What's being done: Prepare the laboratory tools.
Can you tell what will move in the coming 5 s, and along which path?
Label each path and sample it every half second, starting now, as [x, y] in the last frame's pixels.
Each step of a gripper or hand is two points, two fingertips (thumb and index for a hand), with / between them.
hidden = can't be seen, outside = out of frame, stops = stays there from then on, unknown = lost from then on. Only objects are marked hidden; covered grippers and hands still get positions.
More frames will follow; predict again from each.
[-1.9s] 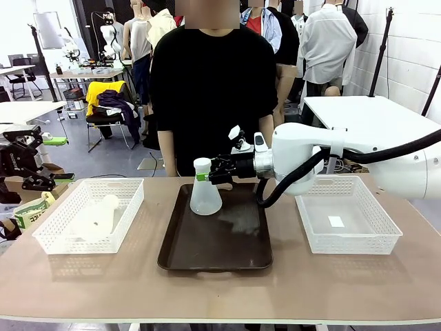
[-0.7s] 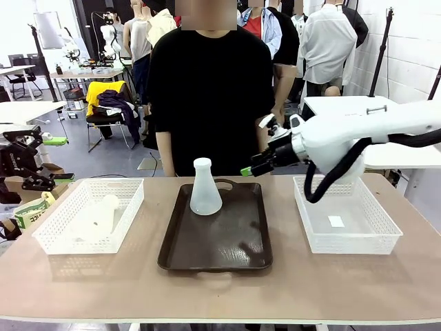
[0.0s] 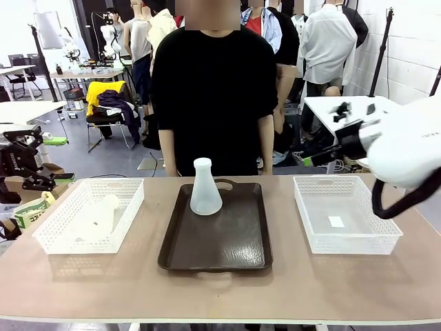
hand on the left: [180, 181]/[175, 189] [185, 179]/[181, 188] [194, 177]/[189, 186] [177, 139]/[179, 148] [114, 163]/[98, 178] [118, 164]/[102, 181] [125, 160]/[111, 176] [131, 157]/[116, 173] [134, 158]/[121, 174] stops
hand on the right: [262, 177]/[266, 186] [266, 177]/[269, 185] [276, 176]/[280, 184] [269, 177]/[273, 185] [263, 177]/[267, 185] [264, 176]/[268, 185] [270, 176]/[273, 184] [274, 176]/[278, 184] [278, 176]/[282, 184] stops
robot's left gripper: [65, 144]/[73, 177] [65, 144]/[73, 177] [65, 144]/[73, 177] [65, 144]/[73, 177] [66, 146]/[74, 179] [65, 145]/[74, 179] [73, 148]/[75, 178] [101, 161]/[82, 173] [93, 200]/[66, 200] [100, 192]/[73, 191] [108, 196]/[82, 198]
robot's right gripper: [325, 153]/[307, 162] [348, 158]/[328, 164] stops

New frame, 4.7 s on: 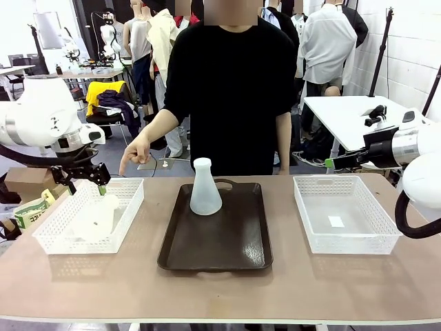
translucent plastic conical flask: [96, 219] [96, 219] [96, 219] [96, 219] [96, 219] [94, 219] [94, 219] [94, 219] [94, 219] [94, 211] [91, 197]
hand on the left: [134, 159]/[121, 175] [137, 158]/[123, 174] [139, 158]/[125, 174] [146, 156]/[135, 165] [164, 156]/[157, 158] [193, 174]/[188, 179] [195, 178]/[189, 185] stops
robot's left gripper: [103, 194]/[75, 194] [112, 198]/[86, 200] [119, 200]/[94, 201] [121, 203]/[96, 204] [120, 207]/[102, 207] [118, 208]/[104, 208] [118, 208]/[104, 208] [118, 208]/[104, 208] [118, 208]/[104, 208] [118, 207]/[104, 207] [115, 183]/[101, 183]

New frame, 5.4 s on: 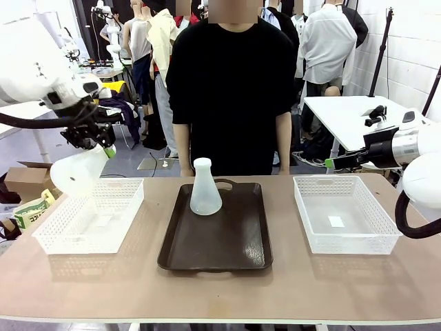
translucent plastic conical flask: [81, 170] [80, 169] [80, 170] [80, 171] [80, 171] [81, 171] [123, 161] [161, 155] [176, 152] [180, 167] [196, 205]
hand on the left: [194, 178]/[188, 185] [190, 178]/[185, 186] [185, 179]/[180, 187] [180, 179]/[175, 188] [178, 179]/[173, 188] [179, 179]/[174, 188] [181, 179]/[176, 188] [182, 179]/[177, 188] [181, 179]/[177, 188] [180, 179]/[175, 188] [178, 179]/[174, 188]
hand on the right: [277, 177]/[281, 185] [268, 172]/[271, 182] [254, 166]/[256, 177] [240, 161]/[242, 173] [228, 174]/[229, 194] [232, 171]/[233, 190] [234, 169]/[236, 188] [235, 166]/[236, 185] [232, 167]/[234, 186] [233, 165]/[235, 183] [236, 160]/[239, 176]
robot's left gripper: [111, 158]/[97, 158] [114, 154]/[101, 155] [115, 155]/[102, 155] [115, 155]/[102, 155] [115, 155]/[102, 155] [116, 155]/[103, 155] [157, 142]/[149, 141] [186, 135]/[183, 130] [188, 124]/[190, 119] [193, 142]/[196, 137] [210, 187]/[214, 175]

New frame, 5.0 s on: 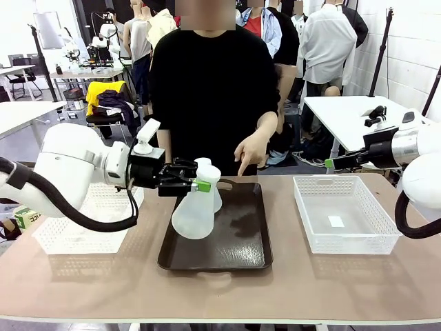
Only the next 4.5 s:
translucent plastic conical flask: [196, 205] [200, 208] [204, 211] [205, 215] [204, 219] [204, 221] stops
hand on the left: [178, 179]/[174, 188] [177, 180]/[173, 189] [177, 181]/[172, 189] [176, 181]/[172, 190] [177, 182]/[173, 190] [179, 181]/[175, 190] [183, 180]/[178, 189] [188, 179]/[183, 188] [193, 180]/[188, 188] [197, 180]/[192, 189]
hand on the right: [236, 160]/[239, 176] [244, 167]/[248, 179] [253, 174]/[257, 183] [257, 177]/[261, 185] [258, 177]/[262, 185] [261, 177]/[265, 185] [265, 177]/[269, 185] [269, 177]/[273, 185] [274, 177]/[278, 185] [280, 177]/[284, 185]
robot's left gripper: [210, 187]/[214, 175] [209, 203]/[213, 190] [210, 189]/[212, 178] [211, 197]/[212, 186] [209, 203]/[212, 189] [203, 214]/[210, 194] stops

